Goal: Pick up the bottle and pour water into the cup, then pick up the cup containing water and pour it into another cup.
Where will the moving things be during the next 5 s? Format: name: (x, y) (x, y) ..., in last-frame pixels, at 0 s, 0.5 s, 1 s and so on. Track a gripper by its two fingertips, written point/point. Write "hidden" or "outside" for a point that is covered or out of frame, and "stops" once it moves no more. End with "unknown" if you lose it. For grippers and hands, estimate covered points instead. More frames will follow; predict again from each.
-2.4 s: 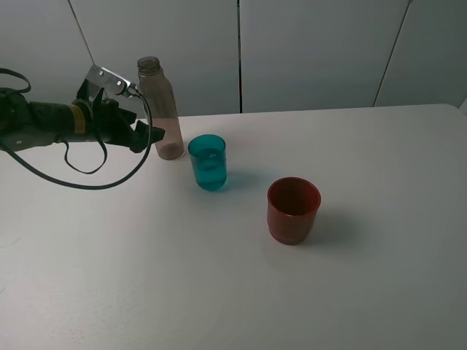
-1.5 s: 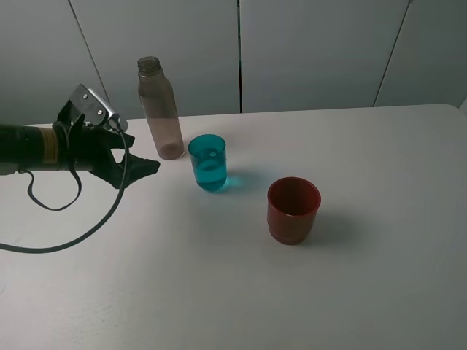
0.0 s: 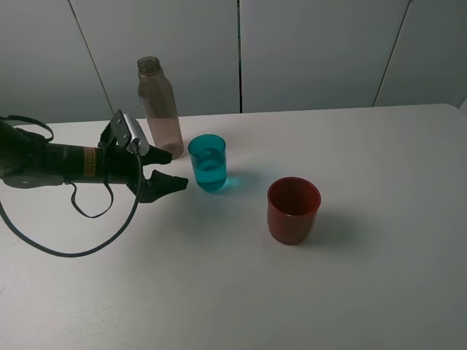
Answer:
black two-finger gripper: (188, 181)/(172, 155) (198, 180)/(184, 154) (203, 182)/(188, 155) (209, 183)/(195, 155) (217, 180)/(201, 152) (223, 174)/(206, 147) (223, 171)/(206, 145) (226, 172)/(208, 146) (229, 167)/(210, 142) (233, 166)/(214, 142) (234, 165)/(216, 144)

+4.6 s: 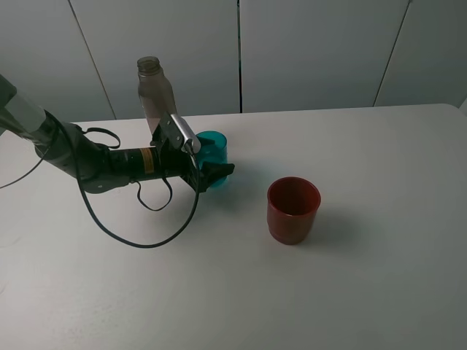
teal translucent cup: (211, 159) (212, 158) (213, 148) (228, 134) (252, 121) (263, 123) (269, 114) (276, 124) (284, 134) (286, 140) (287, 144)
black two-finger gripper: (234, 166)/(215, 142) (234, 165)/(217, 144) (234, 155)/(218, 135) (248, 144)/(232, 123) (271, 136)/(255, 114) (279, 145)/(267, 114) (282, 140)/(272, 104) (285, 152)/(279, 110) (290, 163)/(286, 117) (288, 169)/(293, 126) (286, 173)/(298, 131)

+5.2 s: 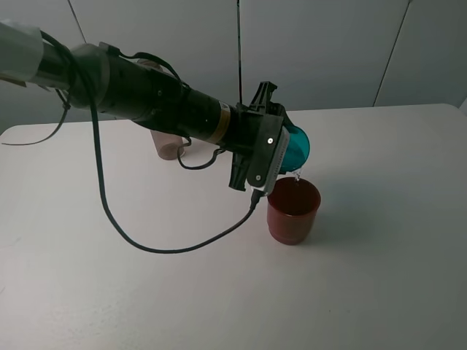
teal translucent cup: (287, 144) (288, 145) (291, 131) (291, 129) (292, 127) (293, 126) (296, 127) (299, 129) stops
black two-finger gripper: (285, 173)/(298, 131) (282, 172)/(299, 131) (284, 157)/(305, 116) (282, 154)/(306, 113) (281, 150)/(307, 110) (281, 147)/(309, 108) (281, 147)/(314, 110) (283, 147)/(318, 112) (287, 148)/(324, 114) stops

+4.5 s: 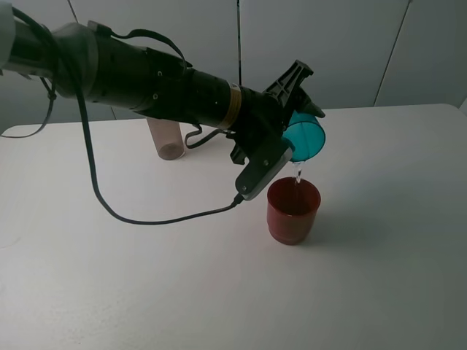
teal translucent cup: (303, 131) (302, 130) (302, 129) (306, 128) (296, 121) (279, 112) (262, 102) (253, 125) (254, 137) (253, 144) (253, 149)
black two-finger gripper: (285, 147)/(325, 115) (288, 145)/(326, 116) (293, 144)/(330, 117) (299, 144)/(337, 120) (295, 138)/(321, 114) (287, 130)/(294, 105) (279, 121)/(266, 95) (273, 137)/(256, 113) (275, 145)/(257, 122) (274, 151)/(256, 130) (274, 157)/(255, 134)

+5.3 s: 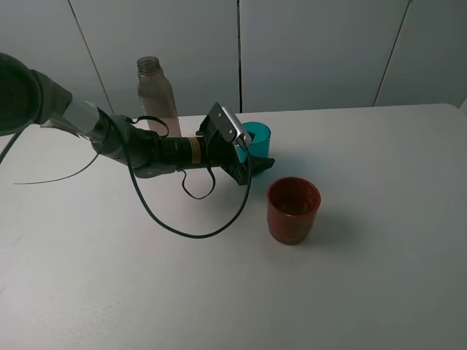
black two-finger gripper: (275, 160)/(255, 135) (274, 155)/(253, 129) (272, 142)/(251, 115) (271, 128)/(248, 103) outside outside outside outside outside outside outside

